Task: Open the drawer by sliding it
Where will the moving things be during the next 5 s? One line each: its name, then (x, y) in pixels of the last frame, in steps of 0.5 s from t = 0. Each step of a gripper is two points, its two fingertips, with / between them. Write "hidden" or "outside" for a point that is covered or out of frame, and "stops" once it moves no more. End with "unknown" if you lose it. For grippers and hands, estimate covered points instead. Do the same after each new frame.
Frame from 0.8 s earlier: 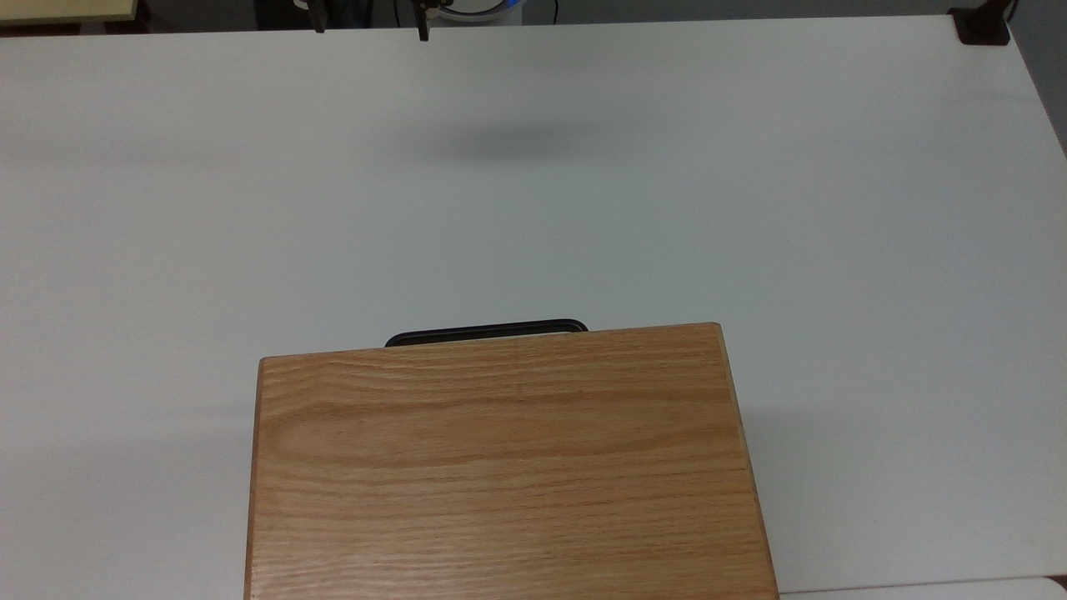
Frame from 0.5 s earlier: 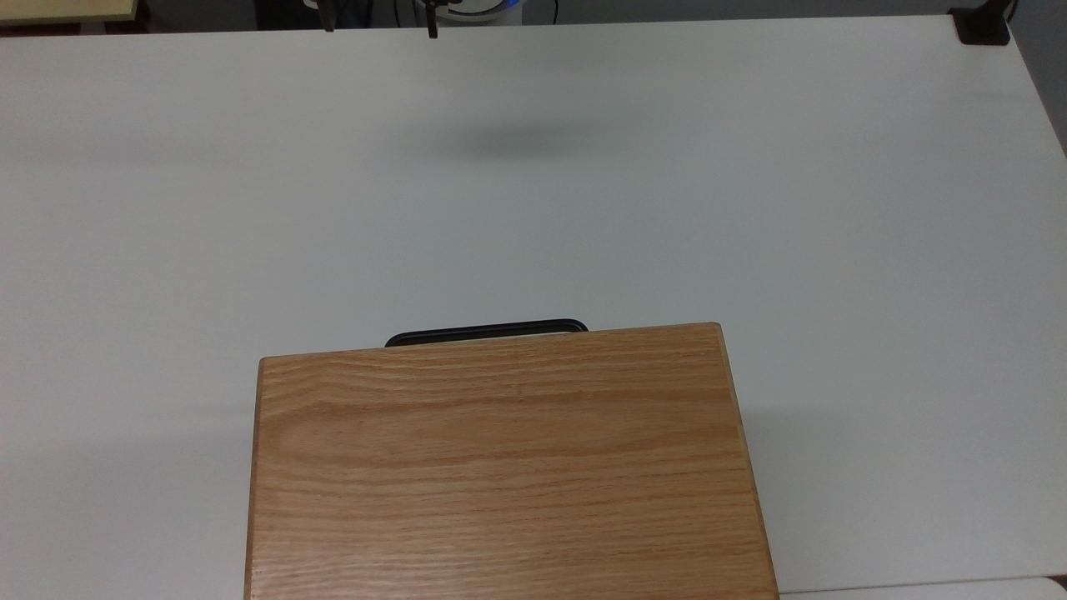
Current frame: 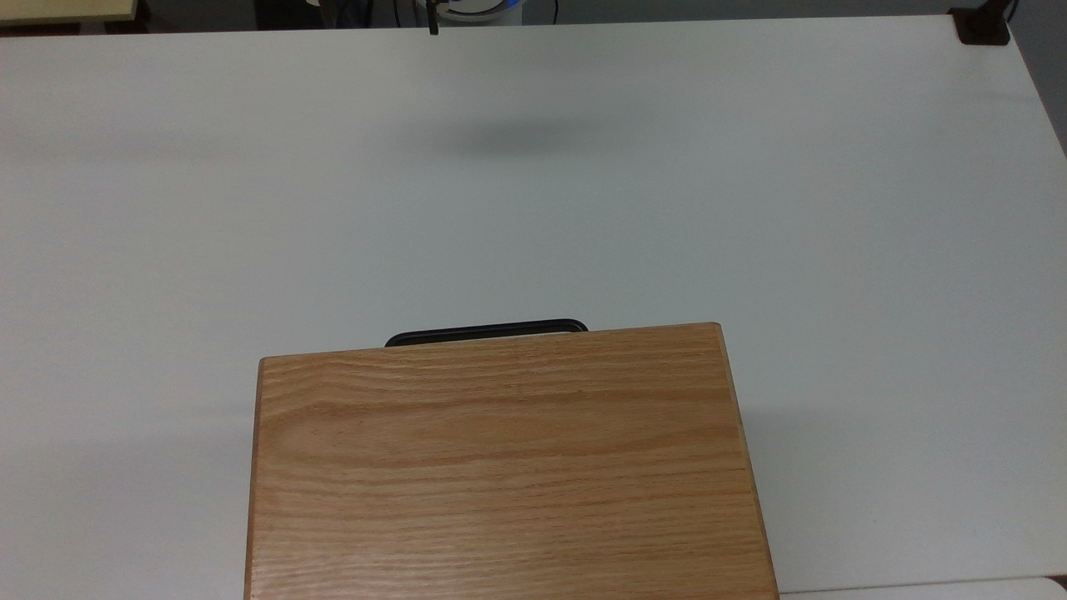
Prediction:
wooden drawer with black handle: (500, 468) (500, 468) (500, 468) (500, 468) (500, 468) (500, 468) (498, 440) (488, 361) (472, 269) (467, 235) (467, 235)
gripper: (339, 20)/(432, 26) (364, 44)/(453, 55) (389, 148)/(428, 195) (424, 251)/(429, 295) (456, 323)/(463, 358) (469, 342)/(471, 351) (466, 321)/(469, 329) (460, 241)/(464, 248) (431, 133)/(436, 139) (442, 70)/(469, 87) outside

